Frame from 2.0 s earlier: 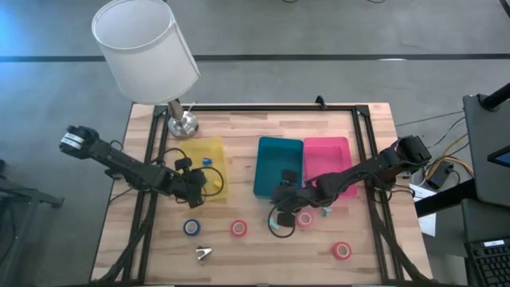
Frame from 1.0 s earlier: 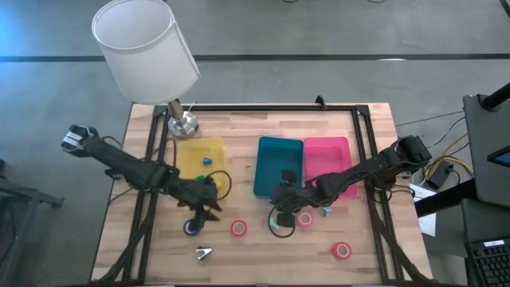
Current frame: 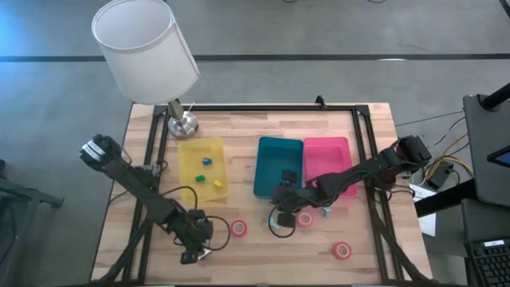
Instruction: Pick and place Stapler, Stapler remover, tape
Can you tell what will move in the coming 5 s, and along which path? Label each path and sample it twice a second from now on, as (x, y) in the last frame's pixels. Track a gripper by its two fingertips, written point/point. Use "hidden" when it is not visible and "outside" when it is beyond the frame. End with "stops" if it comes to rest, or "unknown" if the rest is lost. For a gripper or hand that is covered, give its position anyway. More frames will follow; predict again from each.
silver and black staple remover: (203, 253) (203, 252) (204, 250) (226, 223) (248, 197) (269, 171) hidden hidden hidden (275, 178) (274, 177)
robot's left gripper: (203, 243)/(202, 252) (201, 242)/(200, 251) (202, 244)/(202, 247) (225, 230)/(225, 233) (258, 183)/(258, 186) (271, 168)/(271, 171) (272, 165)/(272, 168) (270, 171)/(270, 174) (271, 170)/(270, 173) (276, 167)/(275, 174) (270, 163)/(269, 171)
robot's right gripper: (270, 202)/(271, 196) (270, 202)/(271, 196) (270, 202)/(271, 196) (274, 213)/(274, 206) (291, 225)/(291, 219) (293, 230)/(293, 224) (291, 229)/(291, 223) (289, 230)/(290, 224) (288, 231)/(289, 225) (289, 233)/(290, 227) (284, 231)/(285, 224)

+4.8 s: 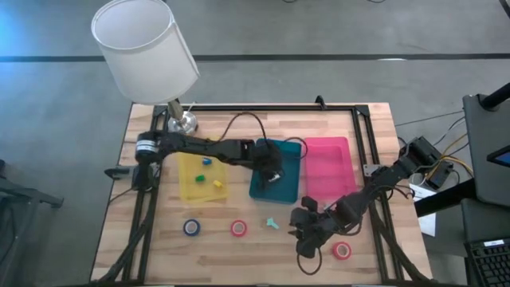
robot's left gripper: (274, 165)/(274, 172) (256, 172)/(255, 180) (237, 181)/(236, 189) stops
robot's right gripper: (289, 233)/(290, 226) (279, 234)/(279, 227) (272, 235)/(273, 229) (275, 228)/(277, 222) (271, 227)/(273, 221) (267, 224)/(269, 219) (266, 227)/(267, 221) (268, 227)/(268, 226) (263, 234)/(264, 232) (265, 231)/(265, 229) (270, 195)/(271, 193)

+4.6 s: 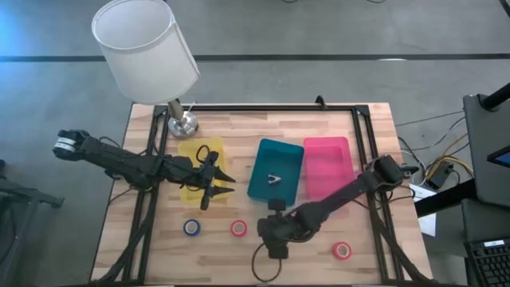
robot's right gripper: (264, 229)/(264, 227) (272, 193)/(272, 191) (278, 189)/(278, 187) (279, 191)/(280, 188) (278, 192)/(280, 187) (291, 203)/(294, 197) (309, 225)/(314, 220) (323, 219)/(330, 216) (323, 209)/(331, 207) (324, 213)/(331, 210) (326, 213)/(331, 211)

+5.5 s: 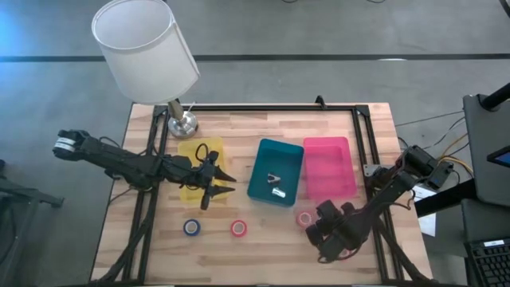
mint green staple remover: hidden (290, 207) (286, 183) hidden hidden hidden hidden (295, 167) stops
robot's right gripper: (320, 221)/(324, 219) (294, 219)/(297, 214) (284, 182)/(289, 178) (288, 170)/(293, 167) (285, 165)/(289, 162) (287, 167)/(293, 163) (282, 171)/(288, 166) (274, 202)/(279, 195) (299, 232)/(302, 225) (303, 230)/(306, 222) (302, 226)/(304, 220)

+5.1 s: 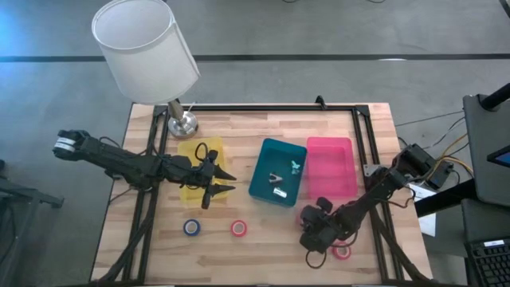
pink tape roll: (304, 219) (300, 226) (292, 222) (314, 187) (328, 167) hidden hidden hidden hidden hidden (314, 166)
pink plastic bin: (331, 167) (331, 167) (331, 167) (331, 167) (331, 167) (331, 167) (331, 168) (331, 169) (328, 170) (323, 171) (321, 172)
robot's right gripper: (301, 226)/(304, 220) (299, 232)/(299, 231) (287, 232)/(287, 230) (309, 189)/(310, 187) (326, 164)/(328, 164) (317, 162)/(319, 162) (316, 166)/(318, 165) (315, 166)/(317, 165) (312, 165)/(318, 163) (297, 171)/(303, 167) (307, 226)/(310, 222)

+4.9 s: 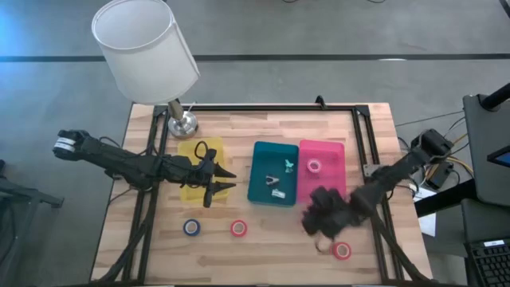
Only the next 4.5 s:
red tape roll: (342, 250) hidden hidden hidden hidden hidden (314, 204) (308, 176) hidden hidden
robot's right gripper: (303, 212)/(307, 208) (331, 266)/(336, 264) (336, 251)/(342, 249) (335, 255)/(340, 252) (333, 251)/(338, 247) (332, 246)/(333, 244) (309, 220)/(310, 217) (300, 174)/(301, 172) (310, 178)/(311, 177) (324, 182)/(326, 181)

